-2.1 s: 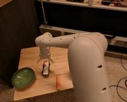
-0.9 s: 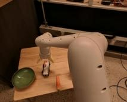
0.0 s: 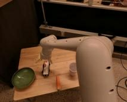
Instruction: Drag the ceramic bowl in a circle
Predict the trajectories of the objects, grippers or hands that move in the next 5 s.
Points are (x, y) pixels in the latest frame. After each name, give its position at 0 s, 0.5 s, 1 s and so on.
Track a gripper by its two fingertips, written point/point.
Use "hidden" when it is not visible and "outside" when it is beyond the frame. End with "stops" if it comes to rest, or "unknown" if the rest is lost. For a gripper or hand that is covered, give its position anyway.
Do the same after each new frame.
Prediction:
green ceramic bowl: (24, 78) (24, 78) (24, 78) (24, 78) (24, 78) (24, 78) (24, 78) (24, 78) (23, 78) (23, 77) (28, 74)
robot's right gripper: (37, 62)/(50, 62) (34, 62)/(47, 62) (30, 64)/(44, 64) (27, 68)/(40, 68) (26, 69)/(39, 69) (26, 71)/(36, 70) (26, 73)/(35, 71) (26, 74)/(35, 72) (28, 74)/(33, 72) (29, 73)/(34, 72) (35, 67)/(37, 66)

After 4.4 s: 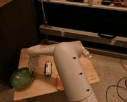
green ceramic bowl: (22, 78) (27, 75) (32, 71) (36, 68) (31, 74) (26, 80) (26, 77) stops
robot's right gripper: (29, 73)/(33, 72) (33, 69)/(36, 68) (42, 62)/(43, 62) (44, 64)/(45, 64) (42, 75)/(42, 74) (35, 75)/(36, 75) (35, 73)/(36, 73) (35, 73)/(36, 73) (35, 73)/(37, 73) (31, 75)/(41, 71) (28, 74)/(41, 69)

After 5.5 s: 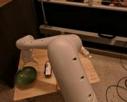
green ceramic bowl: (26, 76) (26, 76) (26, 76) (24, 76) (21, 76) (25, 68) (33, 67) (36, 71) (31, 79) (25, 79) (22, 74)
robot's right gripper: (21, 69)/(35, 64) (23, 69)/(37, 64) (28, 73)/(40, 68) (31, 73)/(36, 71) (29, 70)/(30, 70) (33, 63)/(34, 63) (41, 62)/(42, 62) (43, 66)/(43, 65) (40, 76)/(41, 76) (33, 74)/(34, 74) (30, 69)/(31, 69)

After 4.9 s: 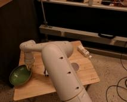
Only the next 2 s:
green ceramic bowl: (21, 75) (26, 69) (31, 65) (36, 69) (32, 76)
robot's right gripper: (29, 70)/(30, 70) (35, 64)/(36, 64) (38, 60)/(39, 60) (44, 65)/(45, 65) (40, 72)/(41, 72)

